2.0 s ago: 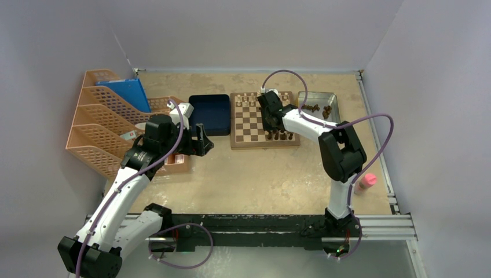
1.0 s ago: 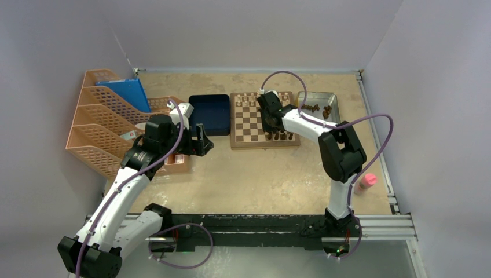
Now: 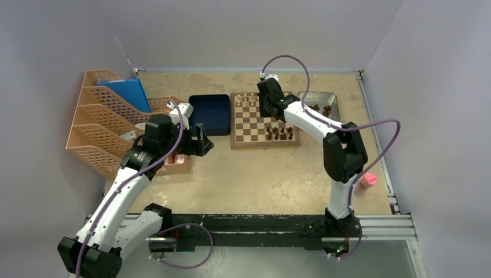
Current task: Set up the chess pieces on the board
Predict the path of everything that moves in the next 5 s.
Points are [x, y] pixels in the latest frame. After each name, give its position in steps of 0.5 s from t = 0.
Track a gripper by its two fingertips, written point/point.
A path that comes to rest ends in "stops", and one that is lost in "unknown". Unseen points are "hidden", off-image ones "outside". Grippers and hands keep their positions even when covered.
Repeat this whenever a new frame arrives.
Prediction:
robot's right gripper: [264, 112]/[267, 111] [268, 120]/[270, 120] [267, 122]/[269, 122] [268, 122]/[270, 122] [269, 123]/[270, 123] [268, 124]/[270, 124] [268, 125]/[269, 125] [268, 125]/[270, 125] [265, 120]/[267, 119] [267, 123]/[268, 123] [267, 125]/[268, 125]

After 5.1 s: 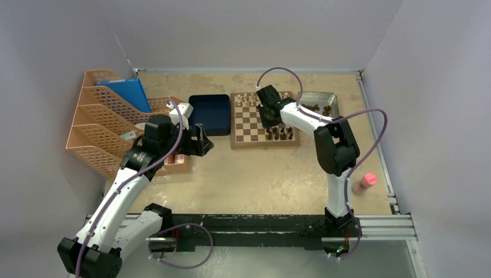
robot's right gripper: [266, 126]/[268, 125] [264, 118]/[267, 118] [281, 99]/[286, 99] [321, 89]/[327, 91] [330, 99]/[337, 101] [328, 104]/[333, 105] [327, 105]/[331, 105] [328, 105]/[330, 105] [322, 104]/[324, 105] [321, 94]/[324, 95] [288, 87]/[290, 87]

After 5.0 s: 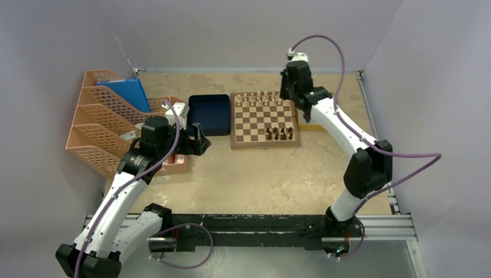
robot's left gripper: [191, 139]/[210, 142] [179, 137]/[200, 138] [171, 136]/[193, 136] [172, 136]/[194, 136] [172, 136]/[194, 136] [174, 137]/[196, 137] [184, 138]/[204, 140] stops
robot's right gripper: [283, 89]/[286, 89] [241, 121]/[243, 121] [239, 133]/[241, 132] [239, 133]/[242, 133] [239, 134]/[241, 133] [235, 132]/[241, 130] [239, 118]/[246, 117] [283, 94]/[289, 95] [303, 94]/[306, 97] [312, 96]/[314, 100] [309, 103]/[311, 111]

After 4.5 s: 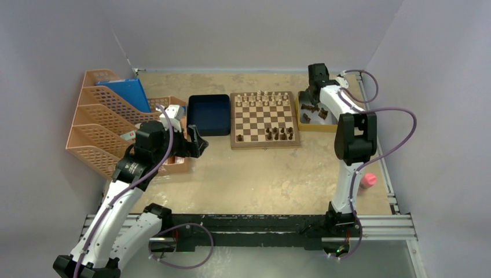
tall dark chess piece: [308, 108] [308, 108] [308, 108] [310, 105] hidden hidden [264, 104] [237, 112] stops
robot's left gripper: [188, 139]/[207, 143] [187, 139]/[207, 142] [187, 139]/[206, 142] [186, 139]/[205, 142] [186, 140]/[205, 142] [196, 134]/[212, 137] [215, 128]/[226, 129] [225, 104]/[233, 106] [231, 107]/[237, 108] [235, 109]/[241, 110] [236, 108]/[240, 109]
robot's right gripper: [312, 96]/[314, 100] [309, 103]/[311, 111] [308, 106]/[309, 111] [313, 109]/[314, 110] [321, 99]/[322, 101] [301, 86]/[303, 86] [260, 102]/[262, 102] [237, 114]/[239, 112] stops

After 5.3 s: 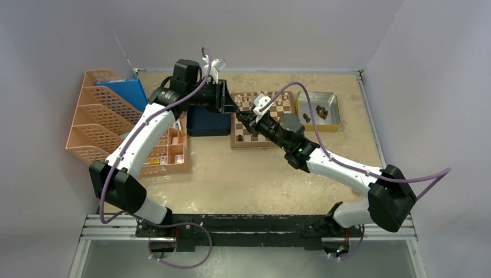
tall dark chess piece: [236, 112] [236, 112] [236, 119] [245, 119] [255, 121] [263, 128] hidden hidden hidden hidden hidden
robot's left gripper: [236, 109]/[239, 109] [237, 109]/[239, 110] [234, 114]/[237, 114] [245, 117]/[247, 118] [253, 117]/[256, 117] [265, 125]/[267, 127] [262, 125]/[265, 126] [261, 129]/[264, 130] [262, 131]/[264, 132] stops
robot's right gripper: [237, 114]/[239, 112] [237, 115]/[240, 112] [248, 105]/[262, 97] [283, 89]/[295, 91] [302, 93]/[312, 98] [306, 93]/[315, 97] [307, 88]/[316, 93] stops

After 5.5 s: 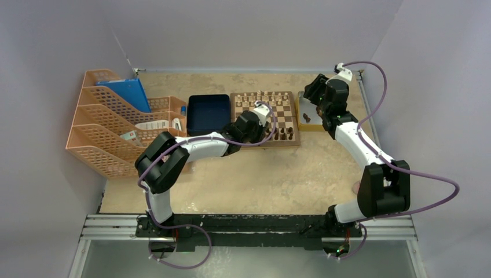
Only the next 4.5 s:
robot's left gripper: [260, 132]/[264, 135] [258, 136]/[265, 140] [253, 128]/[266, 136] [244, 120]/[261, 131] [213, 130]/[231, 136] [205, 136]/[223, 139] [202, 135]/[220, 138] stops
robot's right gripper: [307, 87]/[317, 91] [305, 87]/[316, 91] [306, 90]/[317, 94] [324, 101]/[331, 104] [329, 106]/[335, 109] [328, 107]/[333, 109] [327, 109]/[331, 110] [327, 110]/[330, 111] [328, 110]/[330, 111] [323, 109]/[325, 110]

